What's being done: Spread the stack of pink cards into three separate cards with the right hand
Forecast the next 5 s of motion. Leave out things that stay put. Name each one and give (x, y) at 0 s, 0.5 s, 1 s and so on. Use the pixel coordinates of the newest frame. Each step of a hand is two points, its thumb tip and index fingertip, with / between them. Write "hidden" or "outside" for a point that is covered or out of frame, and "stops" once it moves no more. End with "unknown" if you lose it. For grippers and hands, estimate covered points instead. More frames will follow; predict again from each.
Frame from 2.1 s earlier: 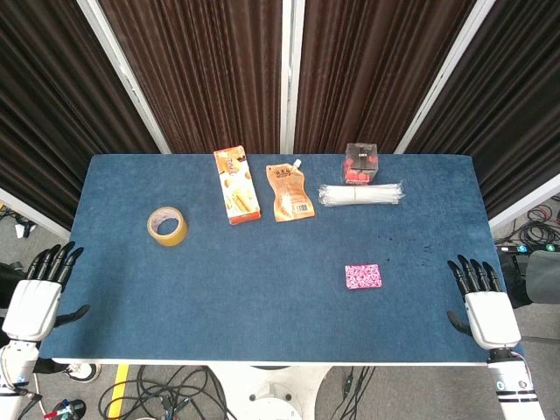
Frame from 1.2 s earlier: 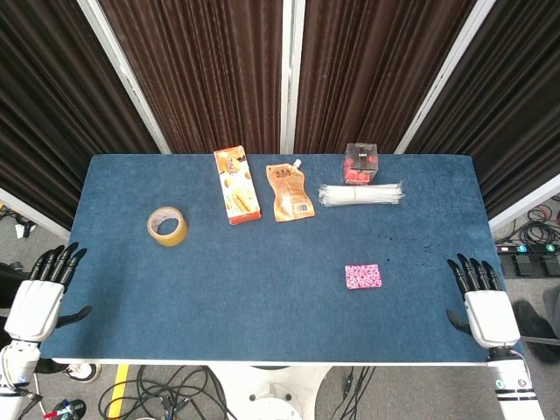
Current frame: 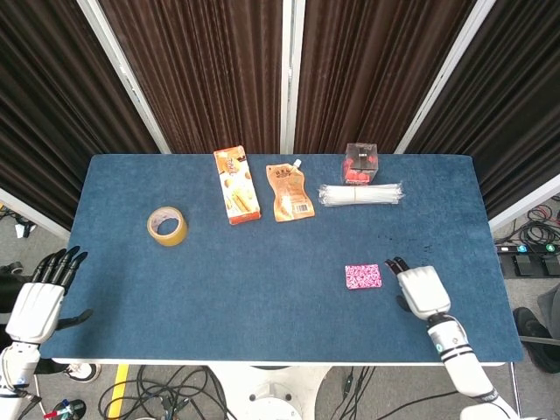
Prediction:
pink patterned card: (363, 276) (363, 276) (363, 276) (363, 276) (363, 276) (363, 276) (363, 276) (362, 274) (361, 272) (351, 268) (318, 263)
left robot hand: (92, 311)/(87, 253) (90, 310)/(84, 253) (87, 311)/(80, 252) (87, 311)/(81, 253) (87, 312)/(82, 254) (87, 312)/(82, 254) (87, 312)/(81, 254) (87, 312)/(81, 254) (87, 312)/(81, 254) (86, 312)/(80, 254) (82, 311)/(74, 253)
right robot hand: (397, 296)/(386, 261) (375, 290)/(363, 257) (367, 291)/(355, 259) (364, 291)/(351, 260) (363, 289)/(352, 259) (364, 288)/(353, 259) (364, 287)/(354, 260) (364, 286)/(354, 260) (363, 284)/(354, 258) (354, 280)/(344, 254) (322, 275)/(310, 249)

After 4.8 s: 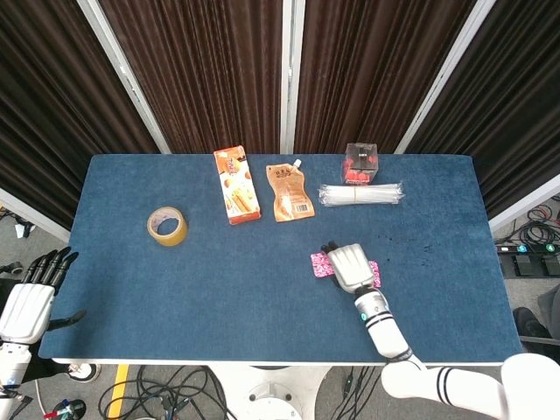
pink patterned card: (329, 263) (302, 262) stops
right robot hand: (333, 276)/(322, 249) (305, 275)/(293, 249) (307, 277)/(291, 244) (325, 273)/(307, 235) (351, 284)/(336, 247) (367, 291)/(353, 254) (363, 290)/(351, 257) (362, 289)/(351, 258) (362, 288)/(350, 259) (362, 286)/(351, 258) (362, 280)/(351, 253)

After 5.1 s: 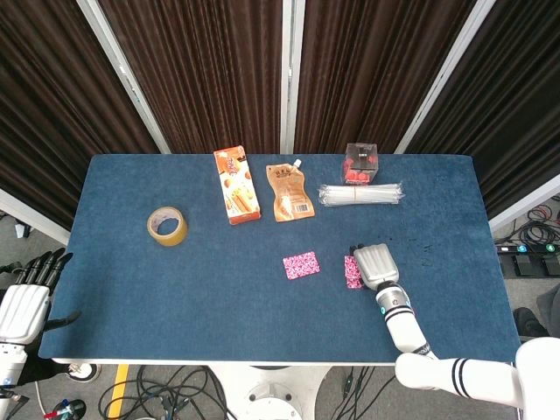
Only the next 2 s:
pink patterned card: (362, 266) (359, 247) (357, 242) stops
right robot hand: (361, 279)/(351, 252) (356, 259)/(346, 233) (354, 255)/(343, 226) (357, 255)/(340, 216) (411, 275)/(403, 239)

